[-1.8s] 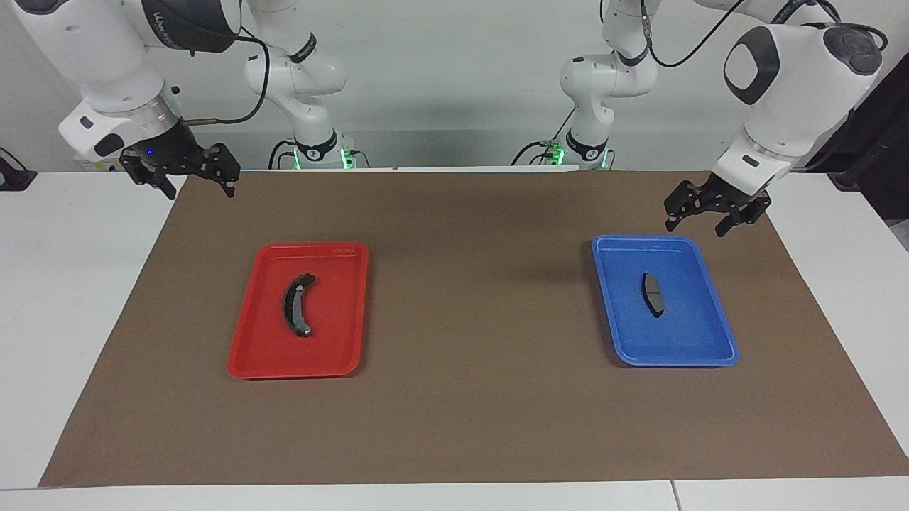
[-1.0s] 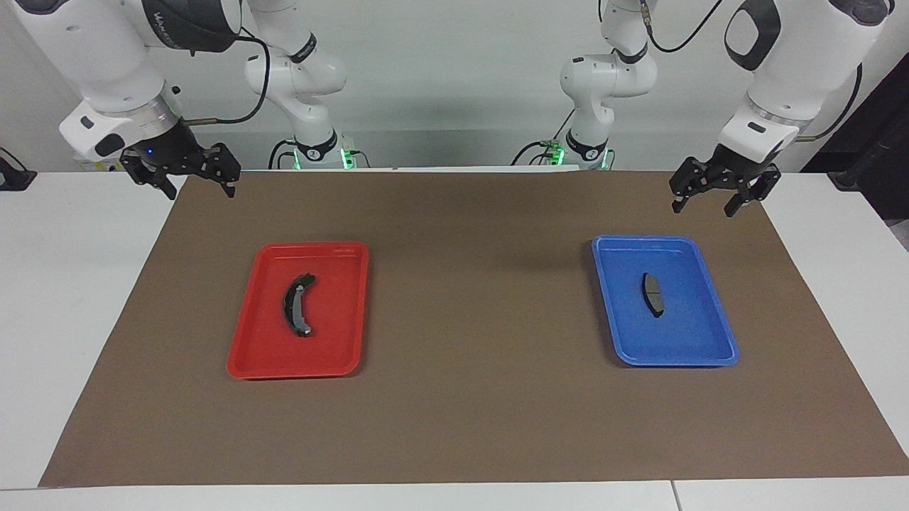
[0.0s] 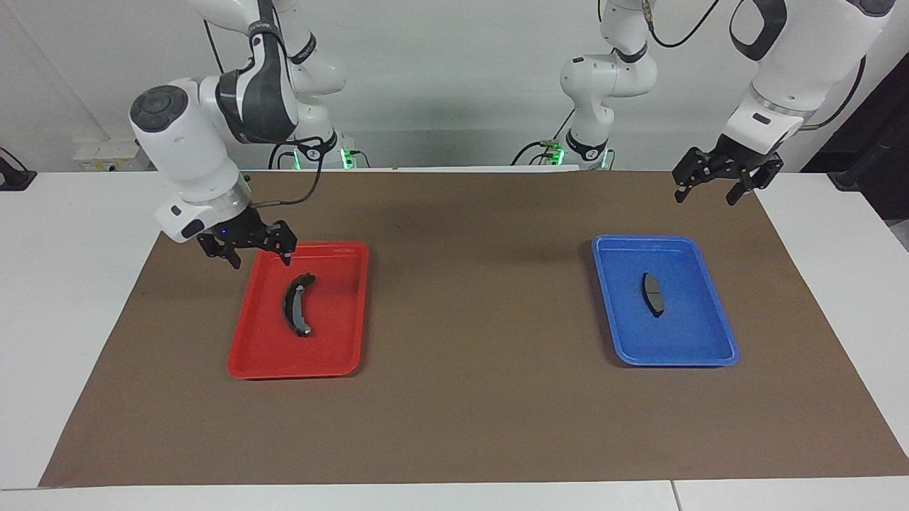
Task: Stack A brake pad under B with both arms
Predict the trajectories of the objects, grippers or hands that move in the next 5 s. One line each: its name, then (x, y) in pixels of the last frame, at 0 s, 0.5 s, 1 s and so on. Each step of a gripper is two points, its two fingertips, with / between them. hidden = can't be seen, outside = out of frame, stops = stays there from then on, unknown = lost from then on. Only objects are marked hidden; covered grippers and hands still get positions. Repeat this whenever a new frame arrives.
curved dark brake shoe: (298, 305) (298, 305) (298, 305) (298, 305) (298, 305) (293, 301) (285, 293) (280, 291) stops
small flat brake pad: (652, 294) (652, 294) (652, 294) (652, 294) (654, 295) (662, 295) (671, 295) (585, 289) (498, 284) (466, 289) (462, 291)
robot's left gripper: (683, 198)/(730, 200) (686, 214)/(732, 214) (654, 269)/(692, 268) (641, 288)/(677, 287) (636, 292)/(668, 291) (651, 292)/(666, 292) (661, 291)/(677, 290) (574, 282)/(591, 280) (485, 284)/(502, 283) (456, 290)/(472, 288) (453, 291)/(468, 290)
robot's right gripper: (240, 265)/(286, 263) (262, 297)/(302, 295) (274, 308)/(307, 305) (279, 309)/(309, 306) (282, 307)/(309, 303) (287, 304)/(305, 302) (273, 293)/(292, 290) (265, 286)/(285, 283) stops

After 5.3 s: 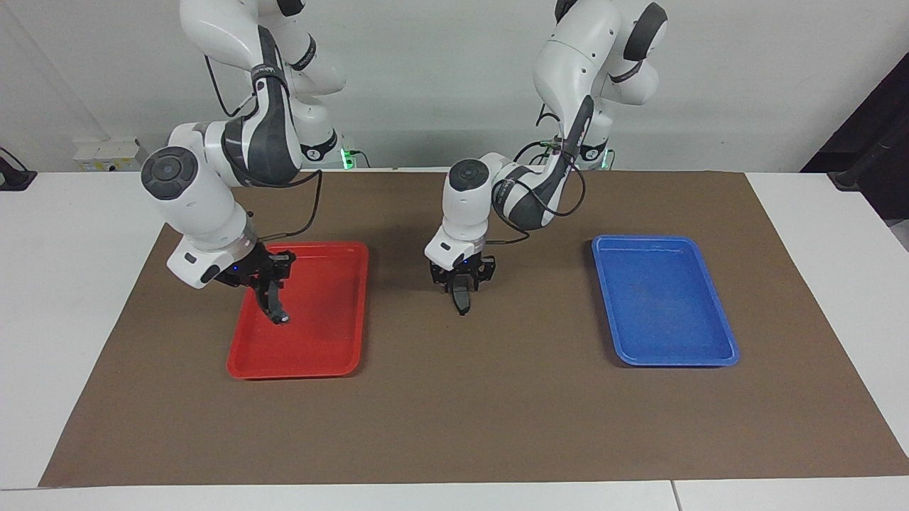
curved dark brake shoe: (273, 291) (273, 291) (323, 288) (411, 283) (456, 301) (460, 300) (459, 296) stops
robot's left gripper: (448, 292)/(473, 290) (473, 294)/(511, 288) (578, 261)/(624, 254) (681, 208)/(730, 204) stops
robot's right gripper: (259, 289)/(280, 285) (259, 289)/(279, 286) (295, 285)/(316, 282) (394, 279)/(413, 276) (444, 302)/(461, 301) (447, 302)/(464, 301) (442, 298)/(458, 296) (443, 294)/(460, 292) (442, 293)/(458, 290) (440, 292)/(460, 289) (414, 294)/(455, 289)

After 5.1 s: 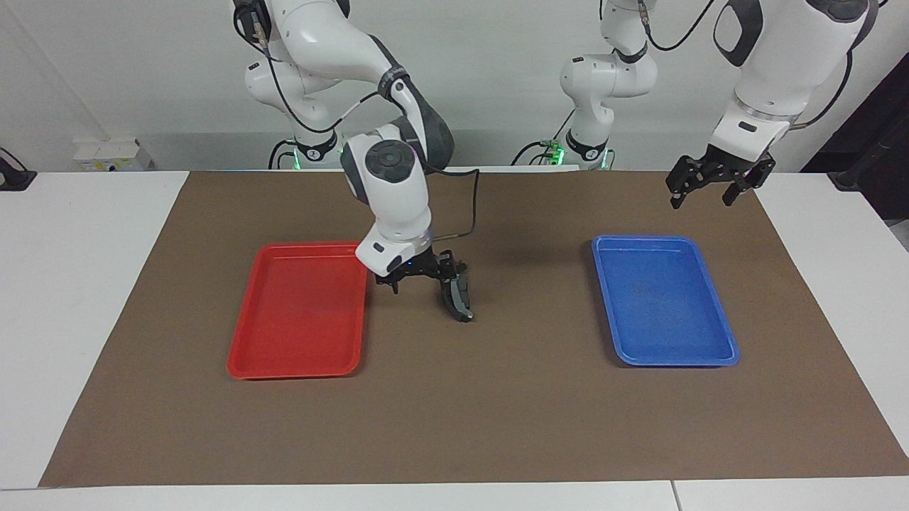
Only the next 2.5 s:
robot's right gripper: (397, 291)/(439, 288) (342, 275)/(387, 275) (246, 234)/(294, 236) (184, 210)/(235, 212) (175, 189)/(227, 191) (178, 188)/(230, 190)

